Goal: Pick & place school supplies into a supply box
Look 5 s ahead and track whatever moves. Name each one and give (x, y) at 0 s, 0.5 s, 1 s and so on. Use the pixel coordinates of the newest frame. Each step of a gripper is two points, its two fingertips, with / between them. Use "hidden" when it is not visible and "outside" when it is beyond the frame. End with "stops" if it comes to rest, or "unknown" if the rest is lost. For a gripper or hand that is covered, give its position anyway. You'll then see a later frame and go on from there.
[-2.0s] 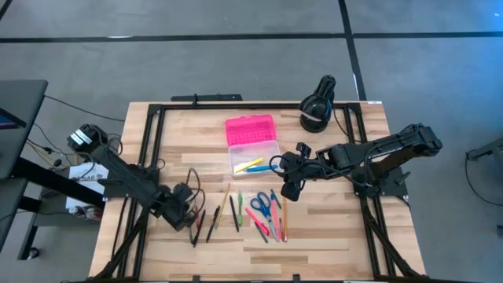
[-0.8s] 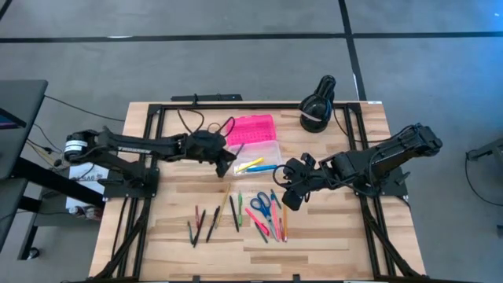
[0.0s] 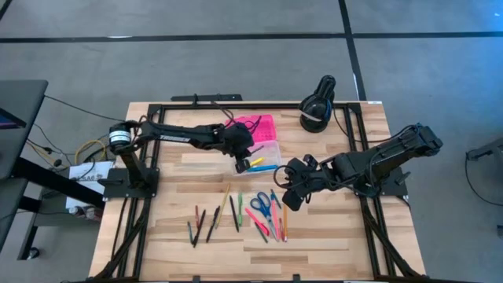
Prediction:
robot's left gripper: (250, 153)/(250, 154) (251, 149)/(253, 154) (245, 160)/(245, 166) (233, 153)/(234, 160) (229, 153)/(230, 159) (229, 153)/(230, 160) (229, 156)/(230, 163) (229, 157)/(230, 164) (229, 160)/(229, 167) stops
robot's right gripper: (283, 186)/(286, 180) (288, 192)/(292, 186) (291, 200)/(296, 197) (285, 210)/(290, 209) (283, 218)/(288, 217) (283, 215)/(288, 214) (281, 216)/(287, 215) (290, 220)/(294, 219) (296, 221)/(296, 220) stops

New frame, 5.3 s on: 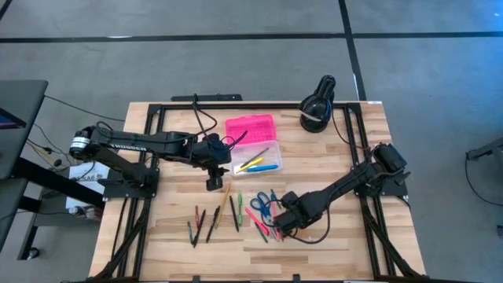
orange pencil: (295, 222) (286, 204) (269, 173) (261, 161) (260, 162) (259, 166) stops
robot's left gripper: (228, 163)/(229, 170) (222, 162)/(223, 169) (211, 155)/(213, 162) (203, 158)/(206, 165) (200, 158)/(204, 164) (199, 158)/(203, 165) (197, 156)/(201, 163) (194, 175)/(197, 182) (194, 204)/(195, 211) (181, 217)/(186, 220) (190, 230)/(195, 232)
robot's right gripper: (296, 219)/(296, 219) (283, 203)/(283, 203) (268, 178)/(268, 178) (256, 155)/(256, 155) (255, 151)/(255, 151) (259, 160)/(259, 160) (259, 161)/(260, 158) (251, 156)/(253, 150) (257, 159)/(259, 152) (275, 164)/(278, 159) (280, 166)/(283, 160)

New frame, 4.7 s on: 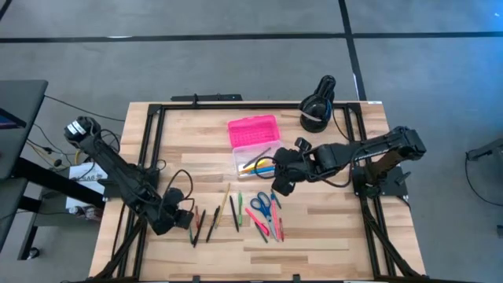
robot's left gripper: (184, 221)/(189, 223) (191, 232)/(196, 234) (185, 230)/(191, 232) (185, 229)/(191, 231) (185, 234)/(191, 236) (183, 233)/(189, 235) (182, 232)/(187, 235) (180, 232)/(185, 235) (178, 230)/(183, 234) (180, 228)/(184, 233) (184, 228)/(188, 234)

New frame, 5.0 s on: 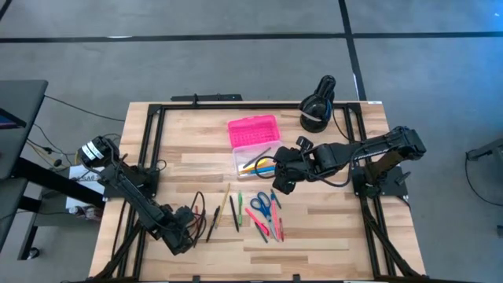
dark green crayon: hidden hidden hidden hidden hidden hidden (201, 216) (221, 187) (241, 157) (247, 156) (248, 159)
robot's left gripper: (184, 228)/(188, 234) (190, 229)/(194, 234) (185, 230)/(189, 235) (183, 230)/(185, 233) (185, 230)/(185, 231) (186, 230)/(186, 230) (197, 216)/(197, 216) (229, 171)/(229, 171) (242, 158)/(242, 158) (248, 157)/(248, 158) (246, 154)/(249, 158)
robot's right gripper: (280, 165)/(283, 159) (279, 165)/(283, 159) (280, 165)/(283, 159) (280, 165)/(283, 159) (279, 165)/(283, 159) (279, 165)/(283, 159) (279, 165)/(283, 159) (276, 170)/(280, 165) (273, 183)/(277, 177) (279, 190)/(282, 184) (285, 191)/(289, 185)

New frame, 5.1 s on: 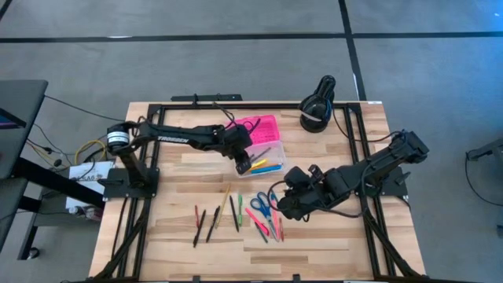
robot's left gripper: (248, 155)/(250, 160) (238, 153)/(240, 159) (228, 154)/(231, 160) (227, 156)/(229, 162) stops
robot's right gripper: (285, 191)/(290, 186) (279, 196)/(283, 192) (279, 199)/(283, 196) (277, 206)/(281, 203) (274, 200)/(278, 197) (278, 200)/(283, 197) (285, 199)/(287, 198) (289, 201)/(289, 201) (287, 204)/(287, 204) (276, 203)/(276, 203) (262, 177)/(262, 177)

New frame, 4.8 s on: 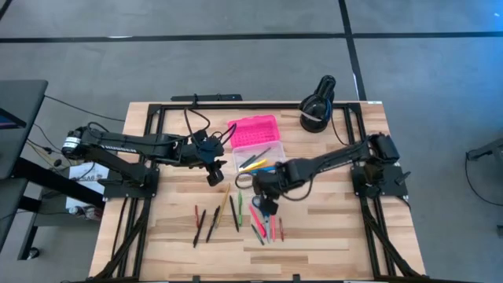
robot's left gripper: (224, 155)/(226, 161) (224, 159)/(226, 166) (221, 161)/(224, 167) (219, 162)/(222, 168) (219, 164)/(222, 170) (199, 193)/(203, 197) (189, 206)/(195, 208) (192, 213)/(197, 216) (193, 215)/(198, 217) (183, 211)/(188, 214) (184, 211)/(188, 215)
robot's right gripper: (267, 191)/(267, 191) (255, 160)/(255, 160) (251, 154)/(251, 153) (253, 158)/(253, 157) (253, 158)/(253, 154) (261, 158)/(263, 154) (272, 165)/(274, 161) (286, 171)/(288, 166) stops

